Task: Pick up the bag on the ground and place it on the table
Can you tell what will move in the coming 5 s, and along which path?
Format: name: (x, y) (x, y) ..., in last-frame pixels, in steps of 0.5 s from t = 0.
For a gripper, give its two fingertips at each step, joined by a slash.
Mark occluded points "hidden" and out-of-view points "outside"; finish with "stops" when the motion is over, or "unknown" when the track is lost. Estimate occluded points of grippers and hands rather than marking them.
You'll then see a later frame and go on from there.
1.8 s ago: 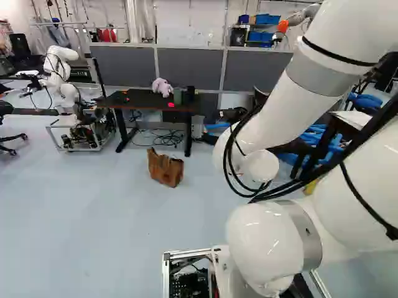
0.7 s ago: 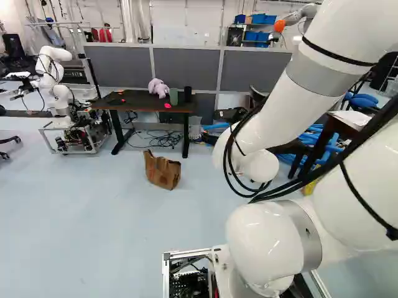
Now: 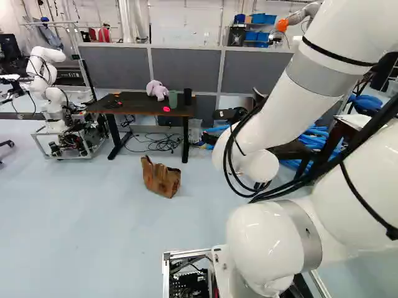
brown paper bag: (161, 178) (167, 183) (178, 188) (190, 194) (197, 200) (200, 203) stops
robot's right gripper: (206, 134)/(233, 133) (206, 134)/(233, 133) (206, 134)/(233, 133) (206, 134)/(233, 133) (206, 134)/(233, 133) (205, 134)/(231, 133) (203, 137)/(228, 136) (200, 142)/(224, 140) (197, 146)/(219, 144) (192, 151)/(213, 147) (188, 158)/(208, 153)

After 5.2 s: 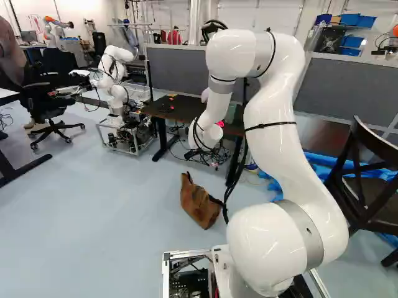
robot's right gripper: (188, 160)/(207, 156) (189, 168)/(207, 163) (189, 175)/(207, 169) (189, 178)/(206, 171) (190, 184)/(205, 176) (191, 190)/(203, 178) (191, 194)/(202, 181) (192, 198)/(203, 184) (192, 201)/(203, 188) (194, 200)/(200, 193) (197, 197)/(198, 196)

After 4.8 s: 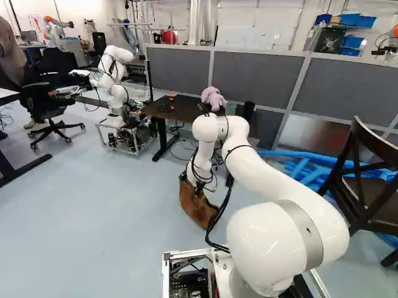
brown paper bag: (199, 204) (198, 202) (199, 199) (200, 199) (201, 201) (204, 202) (206, 202) (208, 202) (209, 201) (210, 200) (210, 196)
robot's right gripper: (197, 198)/(198, 196) (197, 195)/(198, 195) (198, 192)/(198, 192) (199, 191)/(199, 191) (199, 192)/(199, 192) (201, 193)/(202, 192) (204, 192)/(205, 192) (206, 191)/(206, 190) (207, 190)/(208, 190) (208, 187)/(208, 186) (208, 183)/(209, 183)

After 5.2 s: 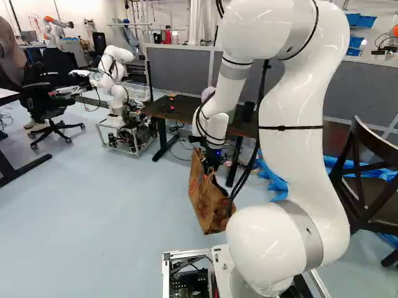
brown paper bag: (210, 195) (209, 190) (208, 182) (210, 173) (214, 166) (217, 161) (220, 154) (222, 146) (225, 138) (225, 135) (226, 132)
robot's right gripper: (208, 182)/(208, 181) (207, 177)/(208, 177) (206, 169)/(207, 169) (208, 160)/(208, 160) (210, 154)/(211, 154) (213, 150)/(214, 149) (216, 140)/(216, 140) (217, 132)/(217, 132) (218, 126)/(219, 126) (220, 120)/(220, 120) (220, 119)/(220, 118)

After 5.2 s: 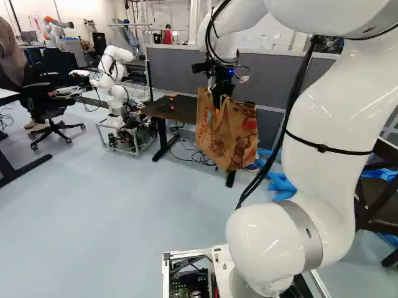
brown paper bag: (226, 131) (227, 131) (226, 131) (226, 131) (226, 130) (226, 130) (226, 130) (225, 130) (224, 130) (221, 127) (215, 123)
robot's right gripper: (220, 119)/(220, 118) (220, 119)/(220, 118) (220, 119)/(220, 118) (220, 119)/(220, 118) (220, 119)/(220, 118) (220, 119)/(220, 118) (220, 119)/(220, 118) (220, 119)/(220, 118) (218, 118)/(219, 117) (217, 115)/(217, 115) (211, 112)/(211, 111)

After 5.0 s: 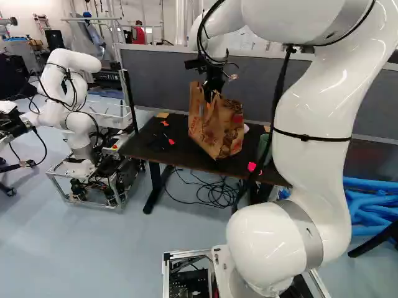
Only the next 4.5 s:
brown paper bag: (215, 123) (208, 126) (203, 129) (199, 129) (200, 130) stops
robot's right gripper: (211, 112)/(211, 111) (203, 115)/(204, 114) (198, 118)/(199, 118) (197, 120)/(197, 120) (196, 120)/(198, 120) (189, 120)/(205, 116) (188, 116)/(207, 111) (188, 110)/(207, 105) (188, 103)/(208, 99) (188, 98)/(209, 94)

